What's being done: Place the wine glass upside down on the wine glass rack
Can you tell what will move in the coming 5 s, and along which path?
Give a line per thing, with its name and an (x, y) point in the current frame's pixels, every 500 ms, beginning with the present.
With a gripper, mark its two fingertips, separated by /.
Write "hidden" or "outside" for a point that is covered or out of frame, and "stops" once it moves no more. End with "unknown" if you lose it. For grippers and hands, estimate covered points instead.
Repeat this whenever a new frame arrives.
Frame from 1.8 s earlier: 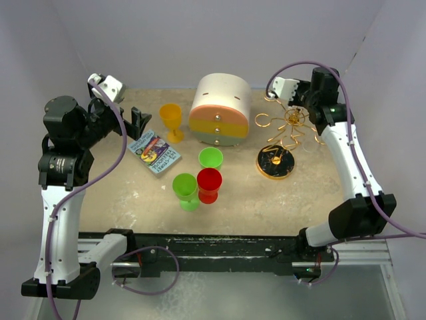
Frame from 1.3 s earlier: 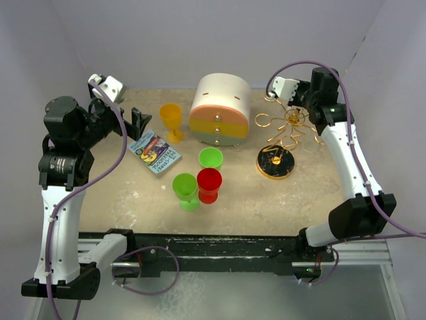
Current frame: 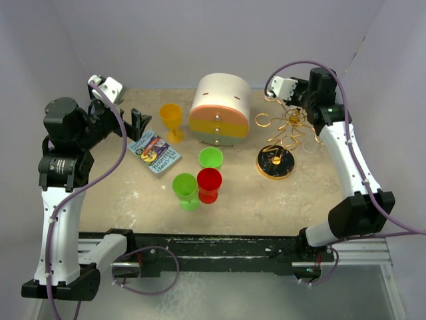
robot's left gripper: (125, 98)/(150, 115) (124, 98)/(150, 115) (124, 98)/(150, 116) (124, 99)/(150, 116) (125, 99)/(150, 117) (125, 99)/(150, 117) (125, 99)/(150, 117) (125, 100)/(150, 118) (125, 101)/(150, 119) (145, 114)/(164, 133) (170, 147)/(179, 167)
robot's right gripper: (304, 91)/(307, 84) (303, 92)/(307, 84) (302, 92)/(306, 84) (303, 92)/(307, 85) (307, 92)/(311, 85) (309, 93)/(313, 86) (311, 95)/(315, 88) (316, 95)/(321, 88) (325, 93)/(330, 85) (328, 82)/(343, 72) (314, 90)/(341, 75)

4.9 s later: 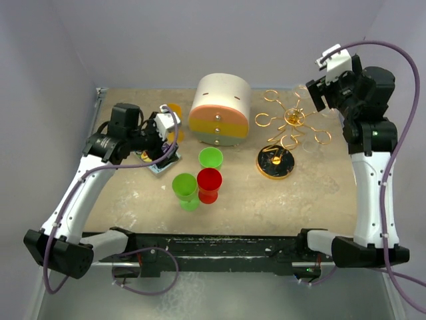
green wine glass: (186, 191) (186, 191) (185, 191) (176, 192) (165, 182) (171, 154) (190, 118) (208, 87) (212, 85) (214, 86) (221, 87)
robot's left gripper: (167, 138)/(178, 158) (180, 162)/(184, 179) (185, 170)/(187, 179) (176, 179)/(176, 179) (164, 172)/(164, 172) (159, 136)/(159, 136) (171, 89)/(171, 89) (189, 74)/(189, 74) (195, 72)/(195, 72) (197, 73)/(197, 73) (185, 74)/(201, 92)
robot's right gripper: (316, 88)/(342, 73) (309, 96)/(334, 80) (307, 98)/(332, 84) (308, 99)/(332, 84) (308, 97)/(333, 82) (295, 94)/(317, 79) (260, 91)/(275, 77) (238, 96)/(248, 87) (237, 90)/(242, 86) (237, 89)/(237, 89) (248, 86)/(248, 86)

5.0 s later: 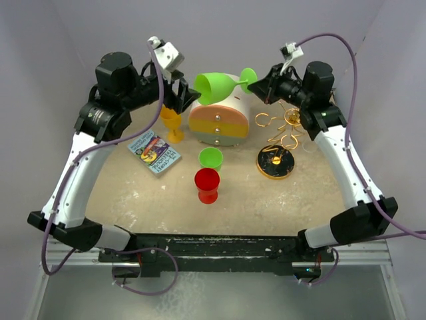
green wine glass: (222, 87) (249, 75) (277, 64) (280, 72) (277, 87) (276, 98) (277, 102) (279, 105) (280, 108) (280, 108) (278, 111)
robot's left gripper: (184, 74)/(200, 92) (140, 81)/(166, 103) (139, 91)/(163, 112) (135, 92)/(159, 113) (134, 93)/(159, 115) (135, 93)/(160, 115) (136, 94)/(160, 116) stops
robot's right gripper: (249, 86)/(249, 86) (292, 60)/(292, 60) (314, 52)/(314, 52) (303, 57)/(303, 57) (292, 69)/(292, 69) (288, 78)/(288, 78) (289, 82)/(289, 82) (291, 84)/(291, 84) (293, 88)/(293, 88) (292, 87)/(292, 87) (287, 89)/(287, 89)

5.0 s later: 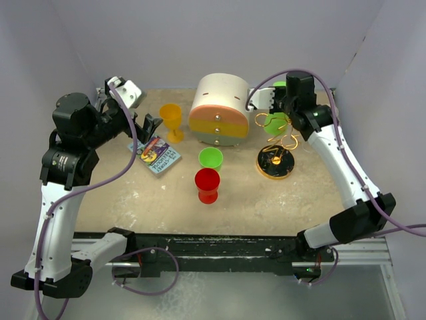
green wine glass: (278, 111) (277, 113) (276, 115) (275, 115) (275, 115) (273, 115) (270, 114) (269, 113) (266, 113) stops
robot's right gripper: (287, 89)/(287, 89) (286, 91)/(286, 91) (285, 92)/(285, 92) (284, 92)/(284, 92) (283, 93)/(283, 93) (283, 94)/(283, 94) (281, 91)/(281, 91) (277, 92)/(277, 92) (273, 92)/(273, 92) (270, 94)/(270, 93) (267, 96)/(267, 94)

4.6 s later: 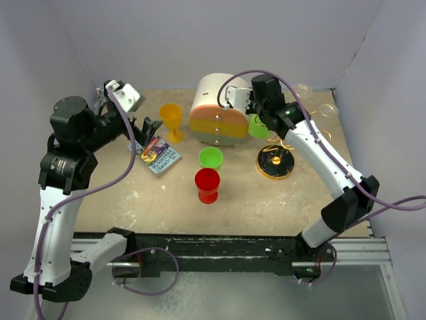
red wine glass: (207, 185) (207, 185) (207, 185) (207, 185) (207, 185) (207, 185) (207, 185) (207, 185) (207, 185) (202, 190) (196, 195)
robot's left gripper: (139, 97)/(162, 120) (139, 97)/(162, 120) (139, 98)/(162, 121) (139, 99)/(162, 121) (139, 99)/(162, 122) (151, 109)/(170, 130) (186, 130)/(198, 150) (193, 154)/(202, 172) (196, 169)/(201, 179) (197, 175)/(198, 177) (190, 183)/(190, 183)
robot's right gripper: (269, 95)/(269, 93) (266, 96)/(266, 94) (264, 94)/(265, 90) (261, 96)/(262, 92) (258, 101)/(259, 96) (244, 104)/(248, 94) (269, 94)/(284, 77) (281, 104)/(300, 85) (280, 106)/(299, 86) (280, 106)/(299, 86) (277, 108)/(295, 87)

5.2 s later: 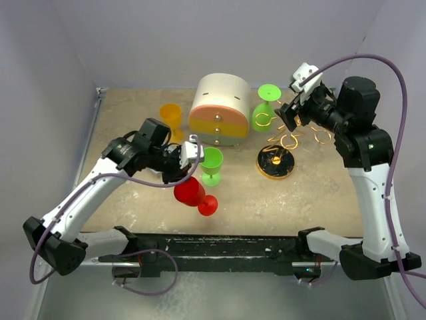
red wine glass: (194, 195) (197, 155) (204, 103) (205, 100) (207, 98) (209, 98) (229, 110) (261, 131) (285, 158) (298, 157) (307, 153)
robot's left gripper: (190, 180)/(190, 180) (185, 142)/(185, 142) (185, 90)/(185, 90) (189, 86)/(189, 86) (190, 86)/(190, 86) (189, 88)/(192, 91) (170, 84)/(188, 103) (152, 84)/(177, 103) (145, 87)/(170, 105) (141, 86)/(167, 104) (140, 85)/(166, 104)
robot's right gripper: (275, 109)/(293, 88) (262, 113)/(276, 93) (242, 107)/(251, 94) (235, 98)/(240, 94) (234, 95)/(236, 94) (236, 93)/(236, 93) (257, 86)/(257, 86) (292, 110)/(292, 110) (309, 139)/(309, 139) (319, 149)/(319, 149) (325, 133)/(325, 133)

